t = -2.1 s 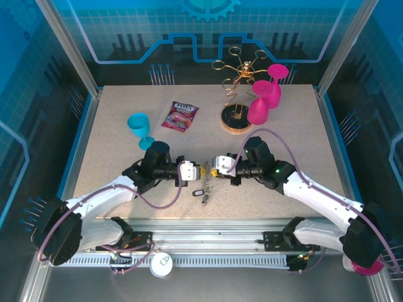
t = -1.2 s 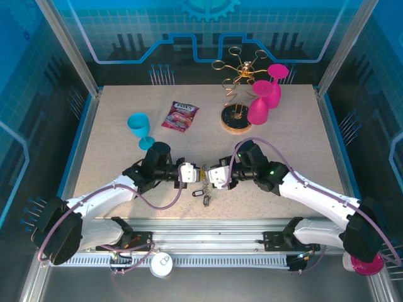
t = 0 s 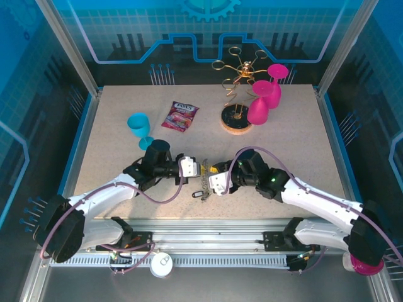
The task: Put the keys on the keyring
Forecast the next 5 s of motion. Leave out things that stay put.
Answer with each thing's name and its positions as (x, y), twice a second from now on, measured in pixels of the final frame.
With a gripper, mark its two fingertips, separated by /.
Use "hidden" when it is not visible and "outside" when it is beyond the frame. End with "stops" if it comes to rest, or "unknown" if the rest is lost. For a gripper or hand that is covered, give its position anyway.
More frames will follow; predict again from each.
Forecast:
large metal keyring: (205, 176) (206, 175) (207, 174) (207, 173) stops
blue key with black tag: (198, 194) (202, 194) (202, 194) (202, 194) (202, 192) (208, 190) (205, 192) stops
silver key with black tag: (205, 196) (209, 193) (211, 193) (211, 193) (212, 193) (214, 192) (213, 194) stops
key with yellow tag: (203, 169) (204, 169) (204, 167) (205, 165) (206, 163) stops
robot's left gripper: (204, 170)/(204, 170) (206, 169)/(206, 169) (206, 171)/(206, 171) (207, 169)/(207, 170) (210, 164)/(210, 164) (210, 165)/(210, 165) (210, 166)/(210, 166) (210, 167)/(210, 167) (210, 167)/(210, 167) (210, 167)/(210, 168) (210, 163)/(210, 165)
robot's right gripper: (213, 178)/(212, 170) (214, 171)/(215, 162) (214, 174)/(214, 167) (213, 169)/(213, 168) (214, 169)/(215, 162) (213, 170)/(215, 163) (214, 166)/(216, 159) (214, 167)/(215, 161) (216, 168)/(217, 161) (213, 169)/(214, 164) (212, 165)/(212, 164)

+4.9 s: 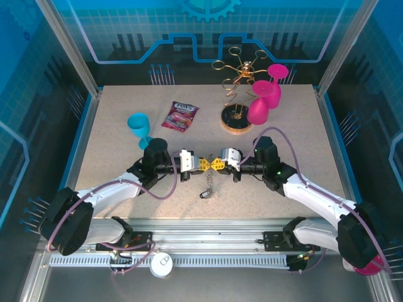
blue key with black tag: (205, 194) (204, 191) (203, 197) (207, 194) (204, 194) (203, 196) (198, 193) (214, 185) (211, 187) stops
silver key with black tag: (211, 195) (213, 191) (210, 198) (213, 196) (210, 195) (208, 201) (196, 197) (217, 194) (210, 196) stops
robot's right gripper: (212, 166)/(212, 165) (211, 166)/(211, 165) (211, 169)/(212, 163) (212, 165)/(212, 164) (209, 168)/(209, 159) (217, 171)/(218, 158) (215, 167)/(215, 166) (217, 166)/(218, 157) (212, 165)/(213, 158) (212, 161)/(212, 161) (211, 165)/(211, 161)

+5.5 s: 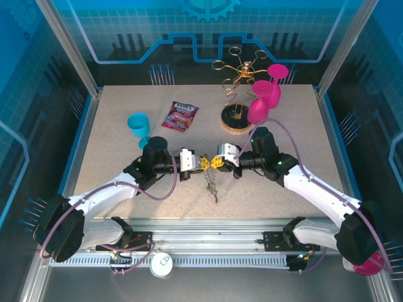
blue key with black tag: (212, 189) (212, 185) (211, 186) (211, 185) (211, 184) (212, 185) (211, 183) (212, 184) (214, 185) (212, 178) (205, 184)
silver key with black tag: (215, 198) (216, 195) (208, 194) (212, 192) (212, 192) (209, 196) (206, 194) (209, 193) (214, 194) (210, 185) (209, 192)
robot's right gripper: (212, 164)/(212, 164) (212, 163)/(212, 163) (216, 175)/(216, 163) (214, 168)/(215, 160) (215, 166)/(215, 160) (215, 165)/(215, 164) (213, 167)/(214, 160) (214, 170)/(216, 162) (214, 165)/(214, 164) (215, 160)/(215, 159) (217, 167)/(218, 160)

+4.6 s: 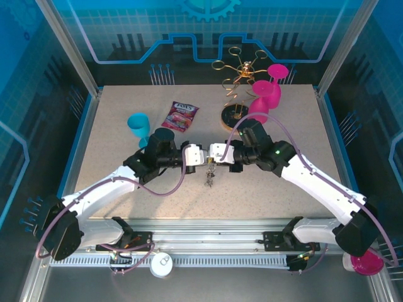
large metal keyring: (211, 164) (206, 169) (210, 169) (210, 169) (208, 170) (207, 168) (206, 177) (205, 179) (207, 173) (208, 167) (207, 165)
blue key with black tag: (211, 176) (203, 186) (213, 183) (213, 188) (220, 187) (212, 186) (213, 189) (212, 190) (215, 187) (219, 184) (211, 184)
silver key with black tag: (209, 183) (208, 194) (217, 190) (215, 191) (217, 193) (205, 194) (209, 199) (210, 201) (211, 196) (212, 192) (209, 192)
key with yellow tag: hidden (204, 160) (205, 159) (205, 158) (205, 161) (204, 161) (201, 167) (201, 169) (203, 165) (206, 160) (205, 159)
robot's left gripper: (211, 158)/(211, 158) (208, 162)/(208, 162) (209, 161)/(209, 161) (209, 158)/(209, 162) (207, 161)/(207, 161) (206, 163)/(206, 163) (205, 170)/(205, 170) (204, 172)/(204, 172) (206, 168)/(206, 168) (207, 158)/(207, 158) (206, 158)/(206, 158)
robot's right gripper: (215, 160)/(214, 159) (216, 167)/(217, 160) (212, 163)/(213, 156) (212, 162)/(212, 161) (212, 166)/(212, 158) (214, 171)/(215, 159) (212, 172)/(211, 162) (210, 173)/(209, 168) (210, 167)/(210, 167) (211, 170)/(213, 157) (214, 169)/(218, 156)

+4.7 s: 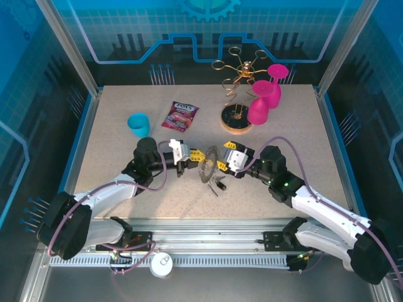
large metal keyring: (209, 164) (206, 166) (204, 167) (207, 167) (211, 164) (202, 159) (192, 154) (178, 165) (202, 170) (206, 167) (207, 168)
blue key with black tag: (220, 183) (205, 184) (195, 185) (206, 187) (214, 183) (203, 176) (191, 170) (164, 185) (178, 170) stops
silver key with black tag: (213, 190) (206, 193) (202, 195) (209, 193) (214, 189) (205, 180) (196, 171) (179, 186) (186, 185) (191, 183) (191, 183)
key with yellow tag: (207, 158) (205, 159) (204, 160) (207, 160) (215, 159) hidden hidden hidden hidden hidden (232, 165)
robot's left gripper: (205, 157)/(205, 157) (206, 158)/(206, 158) (206, 159)/(206, 159) (205, 159)/(205, 159) (203, 158)/(203, 158) (195, 141)/(200, 152) (139, 116)/(165, 120) (115, 121)/(141, 115) (118, 140)/(141, 131) (108, 149)/(132, 139) (112, 147)/(135, 142)
robot's right gripper: (219, 161)/(224, 147) (211, 170)/(214, 158) (204, 171)/(206, 160) (207, 165)/(207, 164) (214, 159)/(214, 158) (216, 157)/(216, 156) (195, 145)/(195, 144) (185, 155)/(185, 155) (228, 169)/(228, 168) (243, 164)/(242, 153) (266, 142)/(288, 133)

